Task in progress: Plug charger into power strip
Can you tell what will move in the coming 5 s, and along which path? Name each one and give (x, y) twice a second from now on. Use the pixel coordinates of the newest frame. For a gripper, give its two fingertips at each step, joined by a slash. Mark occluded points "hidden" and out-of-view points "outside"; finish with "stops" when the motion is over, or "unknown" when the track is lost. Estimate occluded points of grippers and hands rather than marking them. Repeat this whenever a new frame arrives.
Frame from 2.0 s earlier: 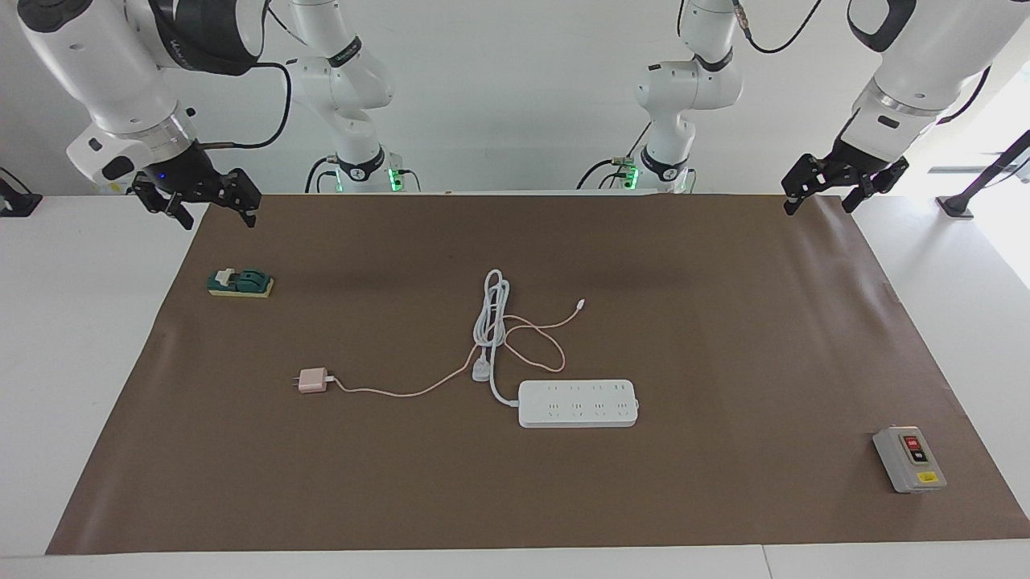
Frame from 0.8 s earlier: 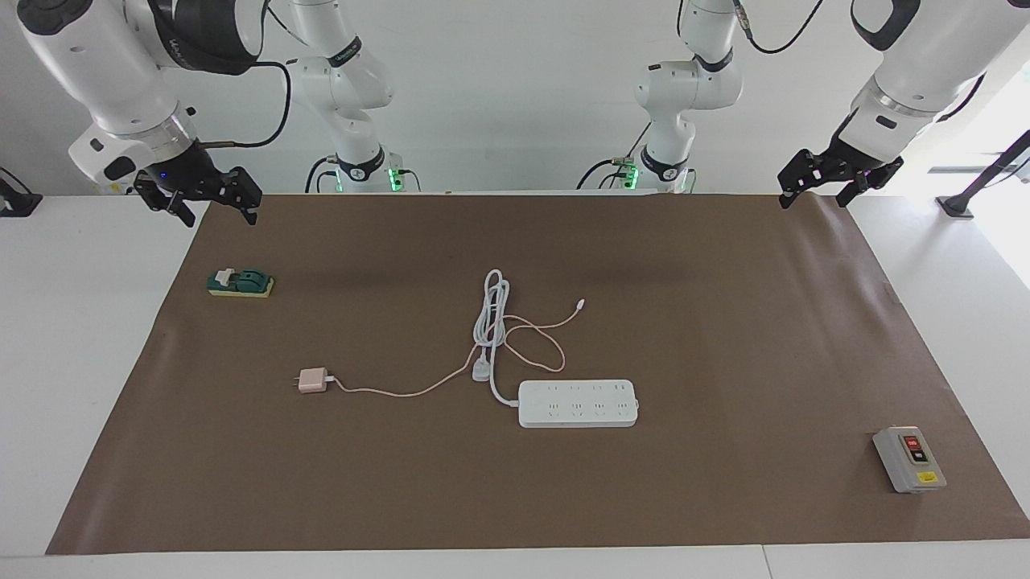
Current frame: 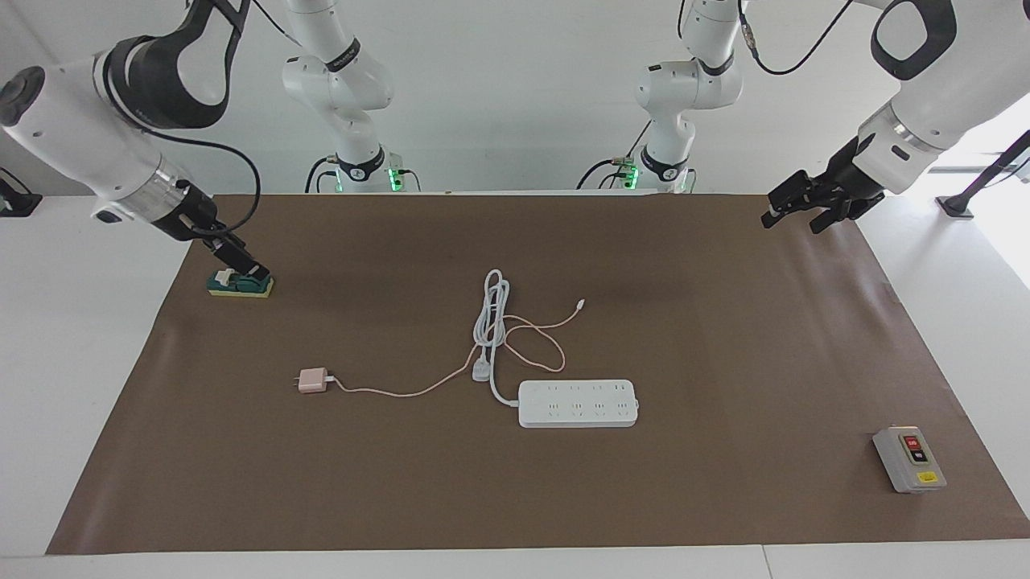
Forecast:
pink charger with cable: (312, 380) (312, 380) (312, 380) (312, 380) (312, 380) (312, 383) (324, 387) (367, 383) (439, 372) (537, 351) (598, 336)
robot's left gripper: (768, 223)/(813, 227) (700, 257)/(723, 274) (691, 278)/(689, 304) (644, 313)/(638, 338) (629, 314)/(621, 338) (627, 320)/(615, 342) stops
robot's right gripper: (241, 249)/(264, 274) (273, 301)/(271, 340) (291, 332)/(286, 374) (301, 355)/(296, 397) (308, 365)/(302, 407) (317, 370)/(312, 408) (317, 381)/(314, 402) (352, 380)/(350, 403) (448, 367)/(447, 392) (564, 339)/(568, 363) (596, 330)/(601, 353)

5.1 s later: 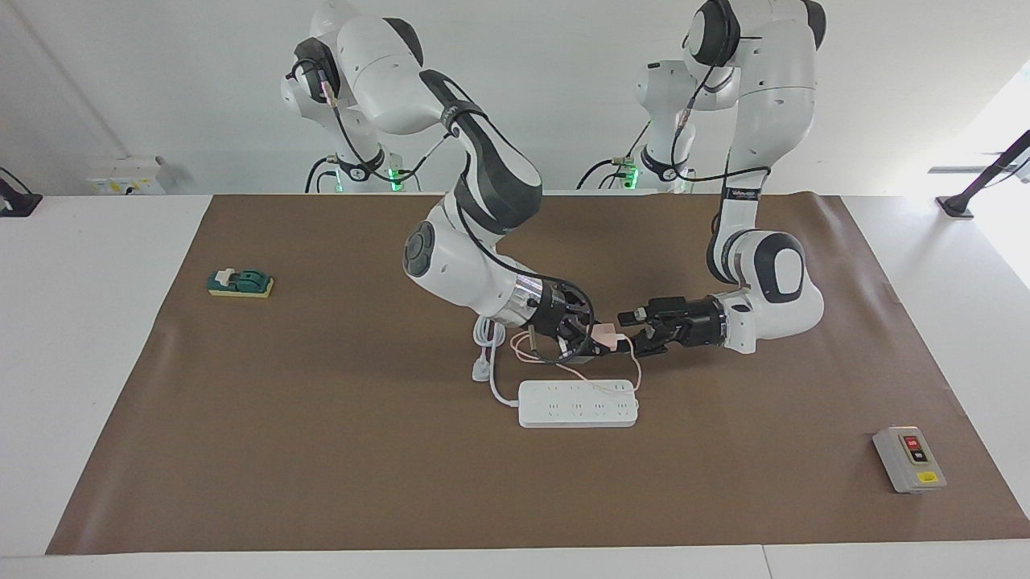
pink charger with cable: (603, 335) (610, 333) (609, 334) (608, 337) (614, 339) (653, 340) (727, 321) (765, 304) (804, 287) (773, 307) (722, 347)
robot's left gripper: (623, 322)/(613, 348) (620, 321)/(611, 350) (614, 325)/(608, 347) (607, 331)/(605, 342) (614, 333)/(612, 344) (652, 338)/(653, 347) (725, 315)/(733, 319) (765, 295)/(777, 296) (802, 282)/(814, 280) (770, 305)/(782, 299) (717, 353)/(724, 341)
robot's right gripper: (599, 329)/(604, 352) (604, 327)/(609, 350) (604, 328)/(609, 350) (602, 329)/(607, 352) (589, 326)/(596, 368) (498, 350)/(492, 400) (398, 340)/(382, 393) (321, 316)/(328, 358) (232, 301)/(274, 317) (169, 241)/(227, 240) (185, 212)/(244, 211)

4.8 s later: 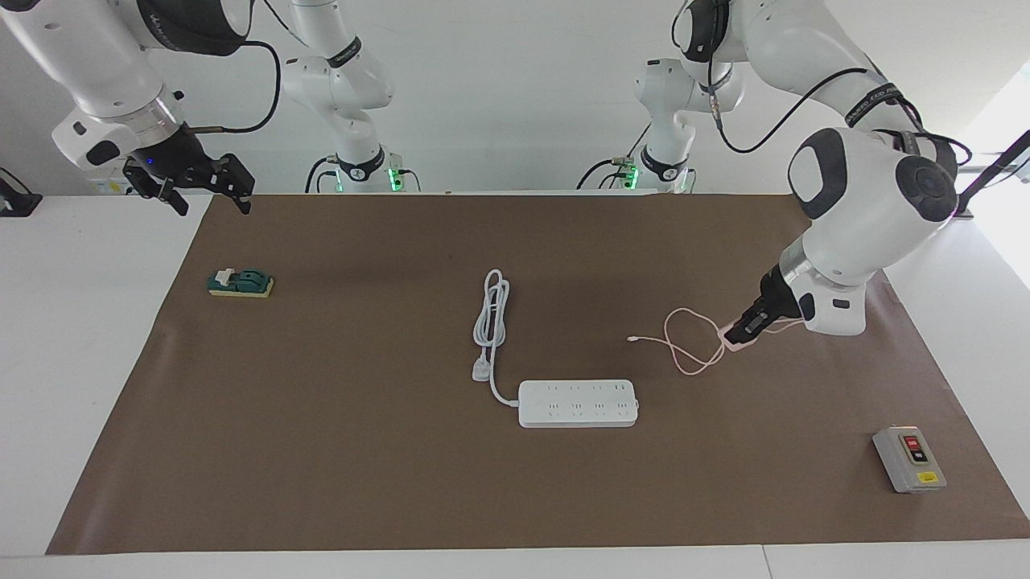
pink charger with cable: (737, 336) (692, 371) (650, 384) (632, 383) (626, 381) stops
robot's left gripper: (732, 338)/(741, 328) (693, 377)/(695, 363) (652, 393)/(650, 378) (632, 393)/(630, 377) (626, 389)/(625, 374) stops

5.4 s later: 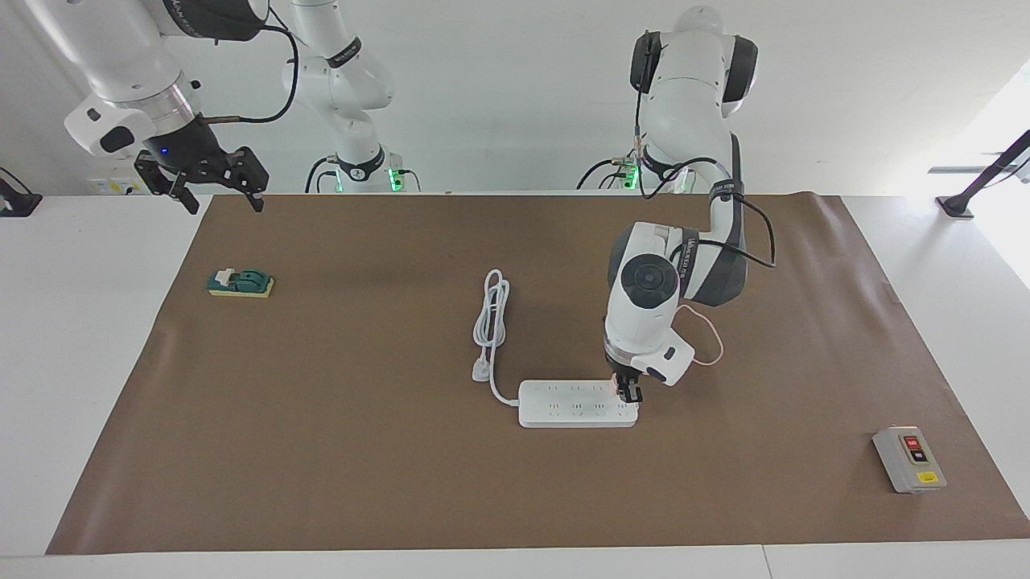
robot's left gripper: (622, 392)/(619, 378) (643, 408)/(636, 377) (715, 394)/(711, 347) (810, 355)/(822, 313) (848, 292)/(880, 266) (852, 260)/(891, 241) (847, 255)/(890, 239) (839, 231)/(882, 221) (830, 228)/(873, 219) (828, 228)/(871, 220) (850, 220)/(896, 210)

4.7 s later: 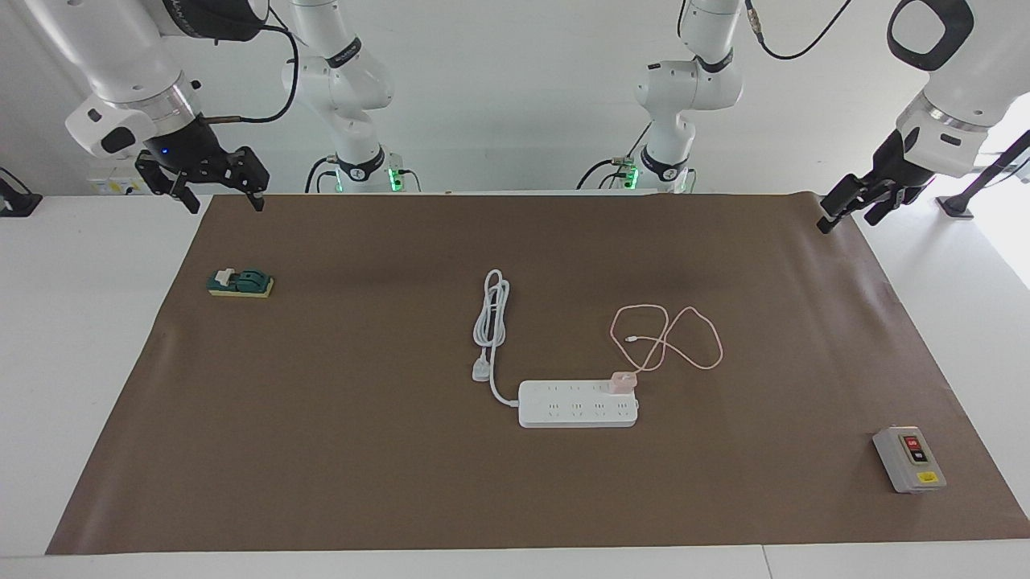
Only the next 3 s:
robot's left gripper: (826, 228)/(869, 220) (852, 204)/(899, 193) (846, 208)/(893, 198) (843, 217)/(890, 206) (832, 214)/(881, 205) (798, 213)/(849, 207) (763, 214)/(817, 213)

